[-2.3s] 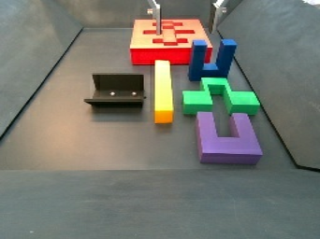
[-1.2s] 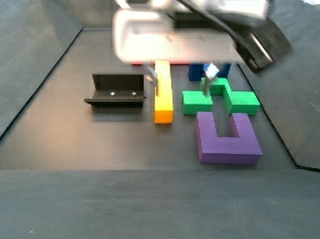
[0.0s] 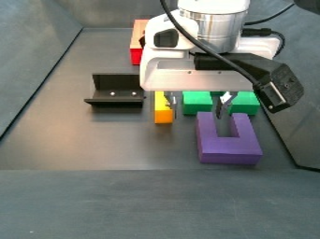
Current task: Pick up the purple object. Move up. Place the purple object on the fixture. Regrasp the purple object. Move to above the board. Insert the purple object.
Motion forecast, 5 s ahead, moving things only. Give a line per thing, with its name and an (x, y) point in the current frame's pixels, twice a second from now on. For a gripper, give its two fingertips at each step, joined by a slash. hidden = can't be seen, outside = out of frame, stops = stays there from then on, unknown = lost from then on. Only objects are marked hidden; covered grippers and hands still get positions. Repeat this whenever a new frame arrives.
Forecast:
purple U-shaped block: (227, 139) (227, 139) (227, 139) (228, 139) (229, 138) (230, 137) (232, 137) (235, 137) (239, 134) (241, 116) (217, 88)
gripper: (174, 115)/(215, 116) (179, 118)/(220, 118) (182, 122)/(222, 122) (182, 121)/(222, 120) (184, 123)/(223, 122) (194, 123)/(212, 123) (195, 120)/(213, 120) (199, 124)/(217, 123) (199, 123)/(217, 122) (201, 105)/(221, 104) (177, 70)/(199, 70)

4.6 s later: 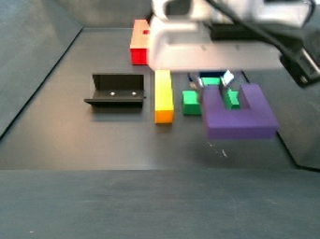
purple U-shaped block: (238, 113) (212, 82) (186, 61) (167, 50) (153, 45) (144, 47) (136, 49) (125, 60) (118, 67) (116, 73) (115, 76)
gripper: (198, 100)/(218, 100) (172, 62)/(195, 63) (150, 44)/(171, 45) (138, 34)/(157, 35) (126, 28)/(144, 30) (117, 32)/(135, 33) (109, 35)/(127, 35) (100, 45)/(117, 45) (91, 52)/(107, 53) (87, 59)/(103, 60) (92, 61)/(108, 62)

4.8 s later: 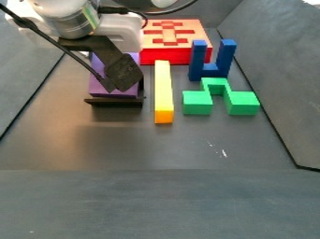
gripper: (92, 60)/(108, 61) (92, 63)/(108, 64) (72, 55)/(109, 58) (66, 50)/(104, 51) (66, 49)/(103, 47) (65, 49)/(103, 48) (69, 49)/(107, 51) (69, 46)/(107, 50) (76, 49)/(114, 52) (75, 47)/(113, 49) (75, 58)/(112, 59)

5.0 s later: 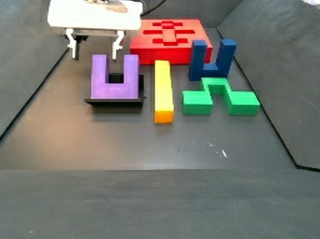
purple U-shaped block: (115, 78) (115, 78) (114, 78) (114, 77) (118, 76) (121, 77) (119, 53) (112, 18) hidden hidden hidden
gripper: (75, 58)/(112, 59) (77, 66)/(113, 66) (78, 69)/(114, 69) (90, 67)/(106, 67) (94, 68)/(110, 68) (97, 69)/(113, 69) (93, 48)/(110, 48) outside outside outside outside

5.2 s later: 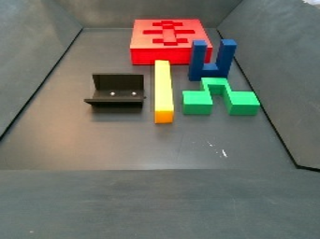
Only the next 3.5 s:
purple U-shaped block: hidden hidden hidden (162, 3) (161, 7) (163, 10) (166, 11) (169, 11)
gripper: outside outside outside outside outside outside (148, 0)/(159, 1) (152, 1)/(163, 1)

